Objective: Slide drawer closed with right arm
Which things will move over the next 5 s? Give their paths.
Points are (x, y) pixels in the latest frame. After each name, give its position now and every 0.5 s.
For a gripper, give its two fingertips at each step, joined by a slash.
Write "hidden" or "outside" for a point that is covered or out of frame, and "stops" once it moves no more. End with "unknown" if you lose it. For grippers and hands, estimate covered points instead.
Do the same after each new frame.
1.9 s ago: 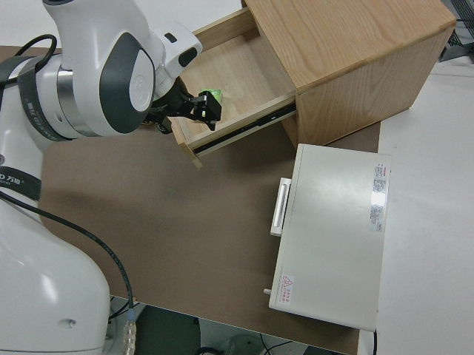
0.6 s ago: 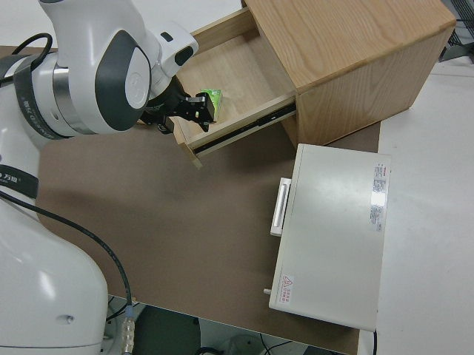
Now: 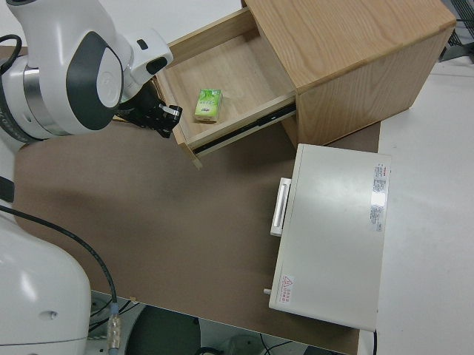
wooden drawer with black handle: (221, 84) (221, 84) (221, 84) (221, 84) (221, 84) (221, 84) (221, 84) (221, 84) (227, 81) (236, 77) (245, 73)
green tissue pack: (208, 105) (208, 105) (208, 105) (208, 105) (208, 105) (208, 105) (208, 105) (208, 105) (215, 102) (225, 97) (236, 92)
black robot gripper: (172, 129)/(179, 118) (133, 137)/(139, 128) (113, 141)/(120, 134) (98, 144)/(106, 138) (95, 146)/(103, 141) (110, 145)/(118, 141) (125, 145)/(133, 141) (143, 139)/(150, 134) (157, 134)/(164, 129) (169, 129)/(176, 124) (181, 124)/(188, 120)

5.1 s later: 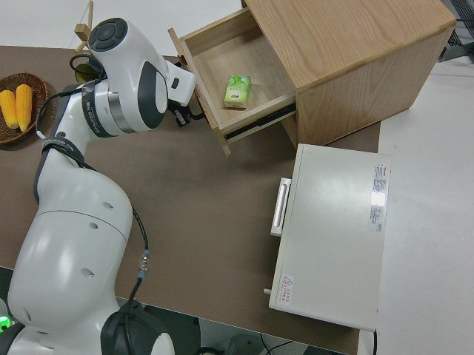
wooden drawer with black handle: (246, 72) (263, 65) (280, 57) (297, 49) (305, 45) (312, 42) stops
green tissue pack: (237, 92) (255, 84) (273, 76) (290, 68) hidden hidden hidden hidden hidden hidden hidden
black robot gripper: (183, 124)/(190, 119) (205, 118)/(211, 113) (226, 112)/(233, 107) (247, 106)/(253, 102) (256, 102)/(261, 98) (260, 99)/(265, 94) (247, 98)/(252, 93) (233, 97)/(239, 92) (221, 105)/(227, 99) (214, 119)/(220, 111) (215, 126)/(220, 117)

